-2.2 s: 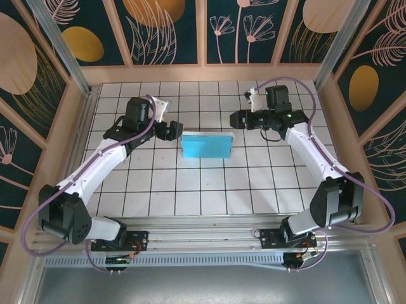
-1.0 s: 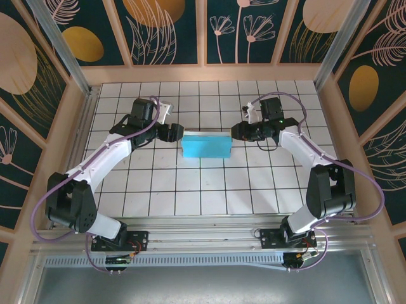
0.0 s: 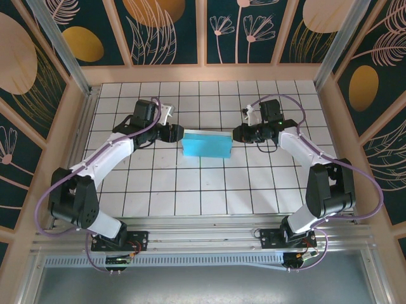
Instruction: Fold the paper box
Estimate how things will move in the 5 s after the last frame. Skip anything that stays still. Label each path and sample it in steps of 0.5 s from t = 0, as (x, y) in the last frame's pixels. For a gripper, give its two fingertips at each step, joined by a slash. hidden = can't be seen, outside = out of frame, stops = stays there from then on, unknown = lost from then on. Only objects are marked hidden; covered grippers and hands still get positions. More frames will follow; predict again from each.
robot's left gripper: (172, 129)/(182, 132) (174, 129)/(182, 131) (179, 131)/(182, 131) (182, 131)/(183, 131) (182, 131)/(183, 131) (183, 132)/(184, 132) (184, 136)/(186, 136) (181, 136)/(188, 135) (176, 135)/(183, 131) (180, 138)/(185, 131) (181, 139)/(184, 134)

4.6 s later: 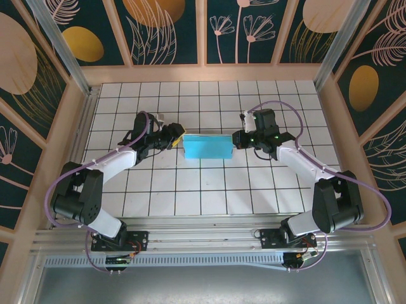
robot's right gripper: (233, 138)/(234, 138) (232, 139)/(235, 139) (232, 137)/(236, 137) (237, 129)/(244, 132) (235, 131)/(241, 136) (233, 137)/(237, 140) (234, 137)/(236, 140) (234, 137)/(236, 140) (234, 137)/(236, 140) (234, 137)/(237, 140) (235, 133)/(241, 138)

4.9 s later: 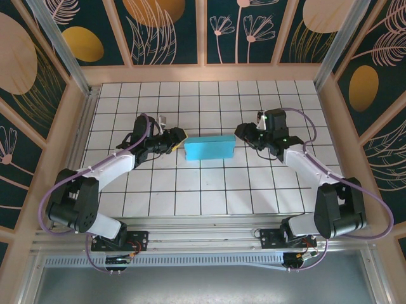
blue paper box: (210, 147) (211, 147) (212, 148) (215, 167) (216, 172) (215, 169) (209, 149) (203, 131) (201, 127) stops
robot's left gripper: (181, 142)/(187, 136) (185, 143)/(188, 141) (186, 143)/(188, 141) (187, 162)/(194, 156) (182, 168)/(192, 162) (192, 172)/(197, 170) (187, 152)/(191, 149) (180, 133)/(185, 130) (179, 131)/(185, 127) (177, 129)/(184, 126) (176, 128)/(185, 124)
robot's right gripper: (235, 132)/(241, 137) (234, 138)/(238, 142) (235, 138)/(237, 139) (242, 162)/(248, 165) (240, 169)/(250, 174) (236, 170)/(241, 173) (228, 150)/(232, 153) (219, 125)/(223, 128) (218, 125)/(222, 128) (216, 126)/(221, 130) (212, 124)/(224, 130)

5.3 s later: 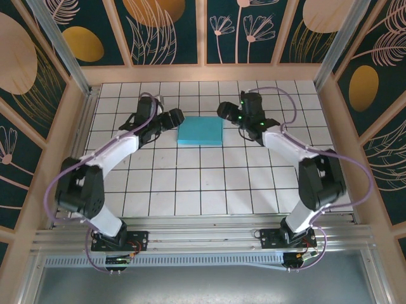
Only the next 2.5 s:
robot's left gripper: (167, 121)/(180, 116) (133, 126)/(155, 121) (110, 154)/(133, 146) (101, 158)/(125, 151) (105, 142)/(128, 137) (108, 139)/(130, 135)
robot's right gripper: (221, 109)/(235, 115) (262, 116)/(281, 124) (277, 128)/(298, 134) (273, 139)/(294, 142) stops

